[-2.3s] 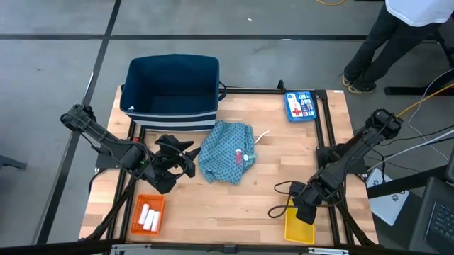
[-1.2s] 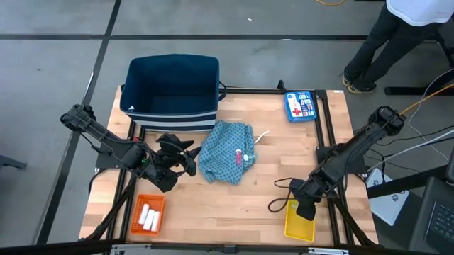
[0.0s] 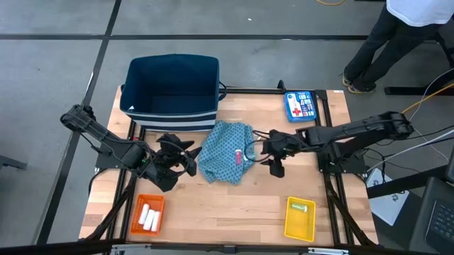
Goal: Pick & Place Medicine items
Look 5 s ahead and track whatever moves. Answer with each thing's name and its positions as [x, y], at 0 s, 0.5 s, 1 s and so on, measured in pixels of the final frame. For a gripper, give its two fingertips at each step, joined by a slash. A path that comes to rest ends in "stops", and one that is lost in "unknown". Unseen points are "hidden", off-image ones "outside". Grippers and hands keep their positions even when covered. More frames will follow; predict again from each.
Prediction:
green tube with white cap: [250, 157] [250, 157] [250, 157] [250, 156] [250, 155] [247, 152] [264, 169] [287, 191] [295, 211] stops
robot's right gripper: [261, 164]/[262, 155] [257, 163]/[256, 154] [255, 159]/[255, 150] [254, 160]/[254, 151] [254, 158]/[254, 154] [250, 156]/[251, 152] [269, 168]/[269, 164] [296, 193]/[296, 188] [302, 216]/[302, 212] [304, 215]/[304, 211] [300, 214]/[301, 210]

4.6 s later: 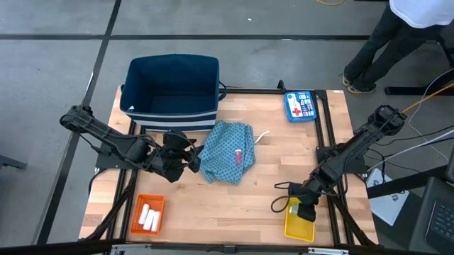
robot's right gripper: [302, 216]/[303, 212] [299, 215]/[301, 209] [303, 218]/[305, 210] [303, 216]/[304, 210] [279, 183]/[281, 180] [258, 156]/[260, 157] [237, 159]/[242, 159] [236, 158]/[242, 157] [238, 157]/[244, 155] [236, 159]/[242, 157] [237, 160]/[239, 159]

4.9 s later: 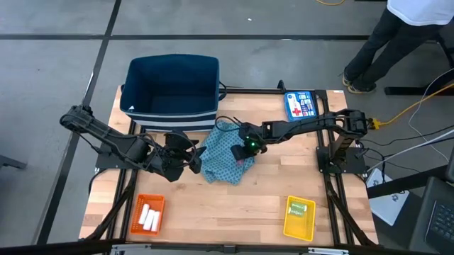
pink tube with white cap: [238, 157] [244, 153] [279, 162] [296, 191] hidden hidden [298, 222] stops
robot's left gripper: [200, 142]/[206, 148] [199, 142]/[206, 147] [199, 142]/[206, 148] [200, 143]/[206, 149] [200, 144]/[206, 150] [199, 142]/[206, 148] [200, 140]/[207, 146] [202, 140]/[209, 146] [204, 135]/[211, 140] [203, 148]/[213, 152] [204, 155]/[216, 160]
robot's right gripper: [237, 159]/[240, 158] [237, 153]/[240, 152] [280, 167]/[282, 164] [300, 201]/[302, 197] [305, 211]/[307, 207] [301, 223]/[301, 219] [300, 226]/[301, 217] [302, 217]/[305, 206] [288, 188]/[292, 181] [279, 175]/[283, 168] [279, 175]/[282, 167]

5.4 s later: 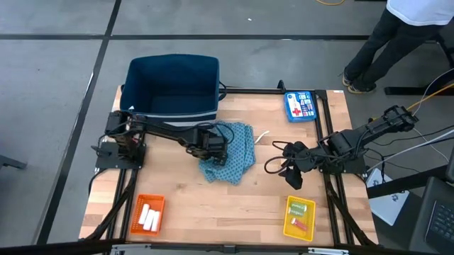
light blue patterned cloth: [228, 152] [238, 155] [248, 158] [260, 145] [260, 125] [246, 95] [221, 80] [199, 82] [178, 84] [174, 85] [183, 86]
robot's left gripper: [208, 157]/[219, 161] [220, 167]/[231, 169] [229, 176]/[229, 176] [254, 151]/[254, 151] [255, 121]/[255, 121] [237, 90]/[237, 90] [202, 63]/[202, 63] [165, 62]/[165, 62] [162, 72]/[162, 72] [173, 70]/[173, 70] [180, 63]/[186, 66]
robot's right gripper: [280, 175]/[282, 166] [281, 176]/[283, 167] [280, 174]/[282, 166] [278, 172]/[281, 164] [276, 171]/[279, 163] [275, 168]/[278, 160] [274, 164]/[277, 157] [272, 162]/[276, 155] [269, 162]/[273, 154] stops

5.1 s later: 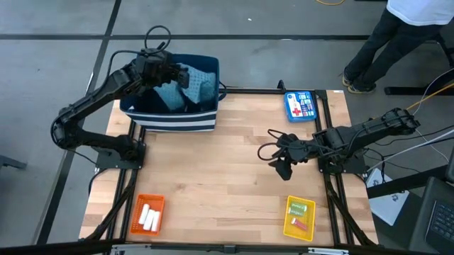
light blue patterned cloth: [185, 86] [183, 101] stops
robot's left gripper: [180, 63]/[187, 66] [186, 70]/[193, 74] [203, 90]/[207, 96] [195, 101]/[197, 107] [195, 124]/[190, 135] [180, 141]/[174, 154] [182, 147]/[179, 159] [182, 151]/[178, 160] [183, 151]/[180, 160] [186, 157]/[186, 164] [186, 157]/[186, 165]
robot's right gripper: [269, 164]/[273, 157] [269, 164]/[273, 156] [269, 163]/[273, 156] [261, 165]/[261, 157] [279, 148]/[275, 139] [325, 134]/[319, 122] [321, 150]/[313, 140] [301, 154]/[296, 146] [295, 158]/[290, 150] [292, 168]/[288, 159] [292, 168]/[288, 159]

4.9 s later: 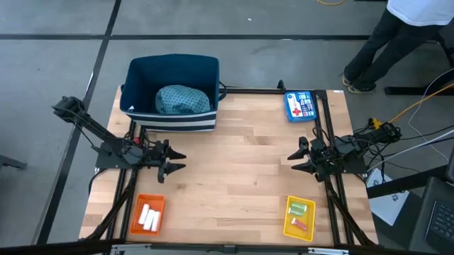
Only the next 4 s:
robot's left gripper: [186, 157]/[186, 165] [182, 155]/[181, 163] [176, 145]/[175, 152] stops

